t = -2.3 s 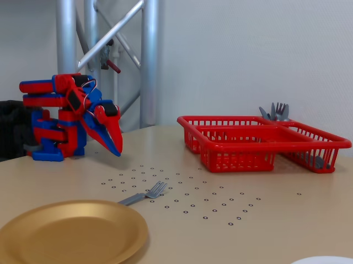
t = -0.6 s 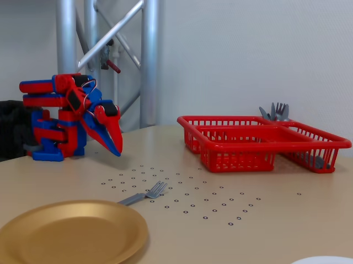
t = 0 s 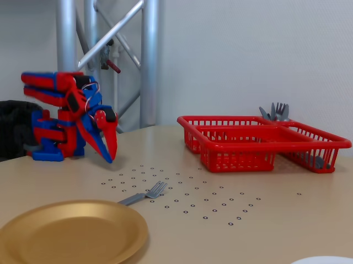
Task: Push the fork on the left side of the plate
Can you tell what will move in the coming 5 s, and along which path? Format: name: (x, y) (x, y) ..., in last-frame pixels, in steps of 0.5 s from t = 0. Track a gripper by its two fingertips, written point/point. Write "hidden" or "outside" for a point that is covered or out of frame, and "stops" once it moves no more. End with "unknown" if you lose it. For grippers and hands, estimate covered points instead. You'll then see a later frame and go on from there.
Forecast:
gray plastic fork: (140, 196) (140, 196) (140, 196) (140, 197) (141, 197) (143, 198) (146, 201) (149, 203) (150, 204) (148, 206) (143, 209)
gripper: (116, 166)/(116, 166) (134, 154)/(134, 154) (135, 169)/(135, 169) (143, 186)/(143, 186) (145, 191)/(145, 191) (154, 195)/(154, 195) (165, 198)/(165, 198) (163, 200)/(163, 200) (163, 204)/(163, 204) (156, 204)/(156, 204) (150, 208)/(150, 208)

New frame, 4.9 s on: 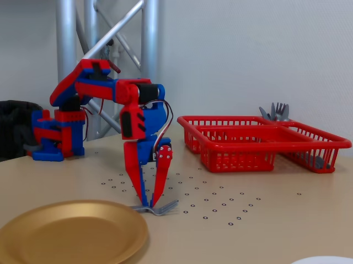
gray plastic fork: (145, 208) (137, 211) (137, 211) (137, 211) (137, 211) (137, 211) (137, 211) (137, 211) (137, 211) (136, 209) (135, 207)
gold round plate: (72, 235) (72, 235) (72, 235) (72, 235) (72, 235) (72, 235) (68, 236) (63, 238) (56, 239) (52, 240) (52, 240)
gripper: (152, 207)/(152, 207) (143, 209)/(143, 209) (156, 183)/(156, 183) (161, 158)/(161, 158) (153, 187)/(153, 187) (150, 205)/(150, 205) (149, 214)/(149, 214) (147, 215)/(147, 215) (133, 225)/(133, 225) (134, 220)/(134, 220) (136, 209)/(136, 209)

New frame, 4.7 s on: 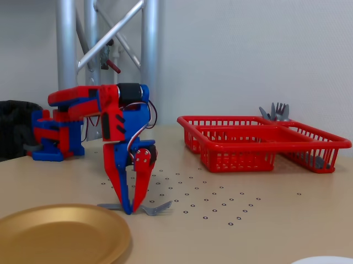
gray plastic fork: (135, 207) (136, 206) (136, 205) (137, 203) (137, 204) (135, 204) (131, 206) (131, 206) (130, 207) (129, 208) (124, 211)
gripper: (136, 214)/(136, 214) (137, 208)/(137, 208) (147, 156)/(147, 156) (170, 174)/(170, 174) (162, 195)/(162, 195) (151, 204)/(151, 204) (145, 206)/(145, 206) (147, 195)/(147, 195) (144, 197)/(144, 197) (139, 207)/(139, 207) (134, 210)/(134, 210)

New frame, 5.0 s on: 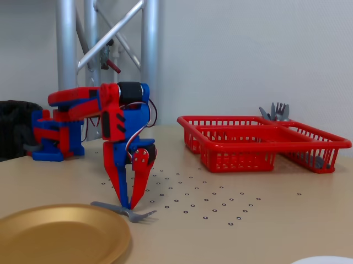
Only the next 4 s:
gripper: (134, 210)/(134, 210) (131, 206)/(131, 206) (149, 124)/(149, 124) (134, 118)/(134, 118) (143, 119)/(143, 119) (142, 130)/(142, 130) (130, 152)/(130, 152) (123, 159)/(123, 159) (122, 159)/(122, 159)

